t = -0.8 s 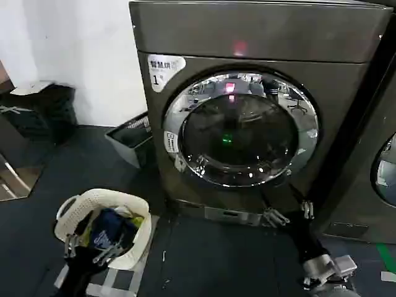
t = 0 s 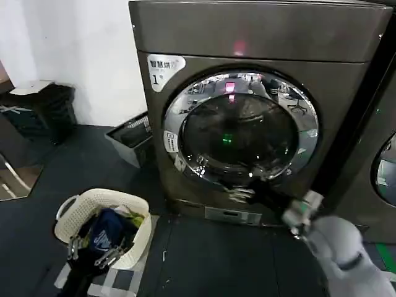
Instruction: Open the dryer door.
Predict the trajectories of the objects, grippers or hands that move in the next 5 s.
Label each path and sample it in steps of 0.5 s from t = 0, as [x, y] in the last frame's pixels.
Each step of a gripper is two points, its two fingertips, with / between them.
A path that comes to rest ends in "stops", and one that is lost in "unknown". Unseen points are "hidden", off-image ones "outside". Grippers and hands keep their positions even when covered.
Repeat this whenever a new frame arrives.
round chrome and glass dryer door: [240, 130] [240, 130] [240, 130] [240, 130] [239, 134] [236, 146] [236, 160] [248, 170] [251, 174] [269, 192] [327, 209]
robot's left gripper: [96, 226]/[125, 233] [94, 227]/[123, 233] [98, 229]/[126, 236] [94, 228]/[123, 234] [87, 227]/[114, 233] [80, 214]/[105, 218] [102, 193]/[120, 200] [133, 175]/[147, 185] [177, 178]/[187, 193] [211, 201]/[218, 224] [263, 223]/[268, 251]
robot's right gripper: [198, 177]/[214, 159] [166, 171]/[181, 154] [165, 162]/[179, 146] [158, 162]/[171, 147] [156, 183]/[165, 165] [158, 215]/[162, 191] [185, 262]/[179, 231] [224, 252]/[221, 221] [281, 213]/[290, 191] outside outside

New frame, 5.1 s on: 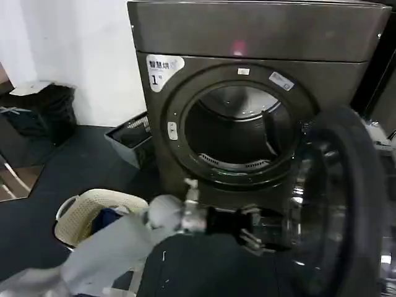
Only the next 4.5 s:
round chrome and glass dryer door: [340, 211] [364, 210] [373, 204] [377, 197] [378, 191] stops
robot's left gripper: [275, 225]/[280, 254] [319, 217]/[330, 246] [337, 198]/[354, 224] [342, 189]/[362, 215] [335, 175]/[355, 199] [256, 157]/[275, 177] [178, 194]/[192, 214] [121, 214]/[131, 234] [81, 239]/[87, 261] [68, 239]/[74, 261]

